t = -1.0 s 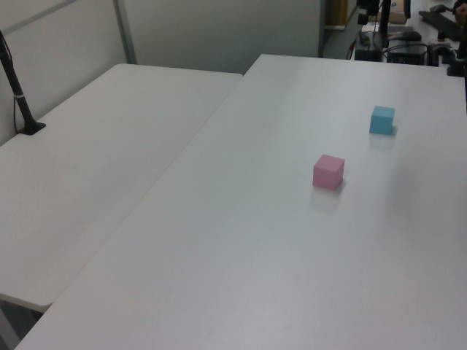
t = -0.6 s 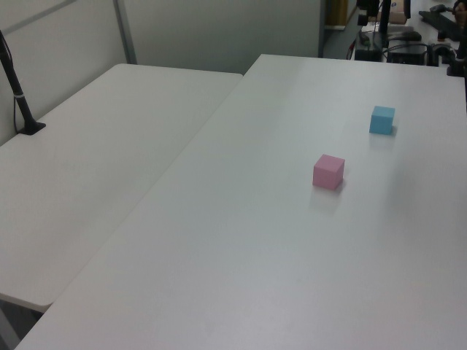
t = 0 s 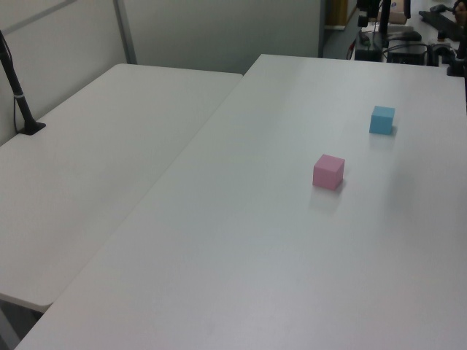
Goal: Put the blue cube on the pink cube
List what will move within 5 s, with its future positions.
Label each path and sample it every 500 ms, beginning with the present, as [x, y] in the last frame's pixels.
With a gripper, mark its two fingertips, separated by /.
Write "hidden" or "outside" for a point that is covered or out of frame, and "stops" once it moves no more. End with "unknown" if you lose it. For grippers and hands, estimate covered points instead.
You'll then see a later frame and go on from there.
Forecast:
blue cube: [382, 120] [382, 120] [382, 120] [382, 120] [382, 120] [382, 120] [373, 114] [349, 119] [332, 142] [326, 151] [326, 151]
gripper: [373, 18]/[363, 27] [380, 28]/[381, 40] [395, 55]/[397, 67] [392, 85]/[393, 98] [386, 97]/[387, 110] [379, 108]/[380, 121] [374, 105]/[373, 114] [349, 108]/[342, 117] [331, 138]/[322, 148] [327, 141]/[318, 153] [332, 102]/[314, 118]

